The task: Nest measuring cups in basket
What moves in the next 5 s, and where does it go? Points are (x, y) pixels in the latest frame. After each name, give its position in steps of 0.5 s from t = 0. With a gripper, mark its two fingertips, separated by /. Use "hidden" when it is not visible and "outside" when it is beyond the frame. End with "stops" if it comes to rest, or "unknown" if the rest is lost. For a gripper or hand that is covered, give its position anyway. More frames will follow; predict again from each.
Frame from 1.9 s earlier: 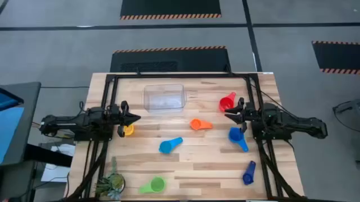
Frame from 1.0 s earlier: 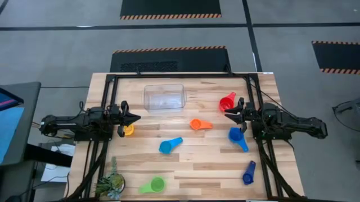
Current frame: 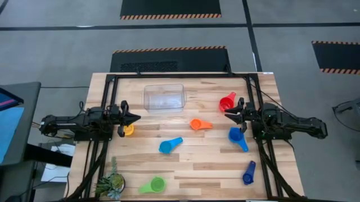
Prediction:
robot's left gripper: (141, 118)/(141, 118) (141, 116)/(141, 116) (140, 109)/(140, 109) (138, 103)/(138, 103) (137, 102)/(137, 102) (128, 94)/(128, 94) (126, 86)/(126, 86) (152, 91)/(152, 91) (165, 108)/(165, 108) (146, 122)/(146, 122) (130, 125)/(130, 125)
robot's right gripper: (225, 115)/(224, 111) (224, 115)/(224, 111) (225, 113)/(225, 109) (225, 112)/(225, 108) (228, 101)/(228, 99) (236, 94)/(235, 92) (236, 92)/(234, 88) (224, 87)/(224, 83) (220, 86)/(221, 83) (217, 88)/(218, 85) (211, 91)/(212, 87)

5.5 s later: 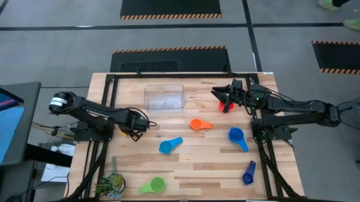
red measuring cup: (227, 103) (227, 103) (227, 103) (227, 103) (227, 103) (227, 104) (224, 103) (211, 94) (199, 85) (176, 80) (160, 84)
yellow measuring cup: (125, 128) (150, 139) (160, 141) stops
robot's left gripper: (127, 130)/(127, 130) (154, 131)/(154, 131) (136, 122)/(136, 122) (129, 118)/(129, 118) (130, 116)/(130, 116) (131, 117)/(131, 117) (132, 117)/(132, 117) (132, 116)/(132, 116) (128, 115)/(128, 115) stops
robot's right gripper: (211, 91)/(212, 87) (211, 91)/(212, 88) (211, 94)/(212, 90) (218, 101)/(221, 98) (225, 103)/(227, 101) (225, 113)/(226, 108) (228, 115)/(229, 108) (223, 113)/(224, 112) (195, 95)/(195, 95) (158, 78)/(158, 78) (150, 89)/(151, 89)

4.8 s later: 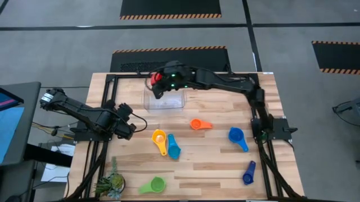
red measuring cup: (161, 79) (163, 92) (168, 99) (166, 100) (161, 102) stops
robot's right gripper: (152, 85)/(152, 85) (152, 97)/(152, 97) (157, 100)/(158, 99) (157, 102)/(159, 101) (156, 102)/(160, 100) (183, 95)/(186, 91) (215, 110)/(217, 107) (223, 135)/(226, 135) (228, 139)/(231, 139) (229, 140)/(232, 139) (243, 130)/(246, 129)

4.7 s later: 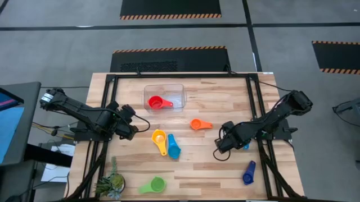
large blue measuring cup: (239, 137) hidden hidden hidden (206, 144) hidden (208, 143) stops
robot's right gripper: (228, 139)/(230, 138) (243, 132)/(245, 132) (245, 132)/(245, 132) (217, 138)/(217, 138) (204, 144)/(204, 143) (195, 146)/(195, 146) (200, 152)/(200, 152) (206, 155)/(206, 155) (206, 154)/(206, 154) (204, 157)/(204, 157) (212, 156)/(213, 156)

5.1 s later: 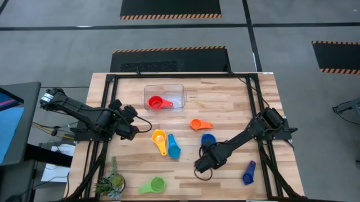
large blue measuring cup: (209, 144) (212, 142) (212, 142) (213, 143) (213, 143) (213, 143) (213, 143) (205, 143) (183, 115) (161, 87) (157, 98)
robot's left gripper: (133, 114)/(133, 114) (133, 113)/(133, 113) (133, 114)/(133, 114) (137, 116)/(137, 116) (140, 116)/(140, 116) (140, 116)/(140, 116) (140, 116)/(140, 116) (140, 116)/(140, 116) (137, 121)/(137, 121) stops
robot's right gripper: (215, 154)/(216, 154) (209, 151)/(209, 151) (204, 135)/(204, 135) (219, 121)/(222, 117) (216, 123)/(221, 119) (212, 136)/(214, 131) (208, 141)/(211, 135) (204, 138)/(204, 137) (178, 92)/(178, 92) (160, 81)/(160, 81) (155, 93)/(155, 92)

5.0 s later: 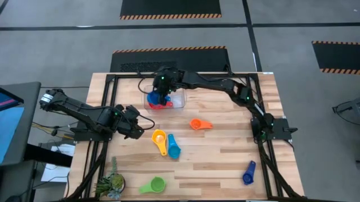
robot's right gripper: (155, 93)/(155, 92) (156, 93)/(157, 93) (156, 93)/(157, 90) (156, 94)/(157, 90) (162, 94)/(162, 93) (161, 92)/(161, 92) (163, 89)/(163, 89) (164, 90)/(164, 90) (166, 91)/(166, 91) (166, 97)/(166, 97) (164, 105)/(164, 105)

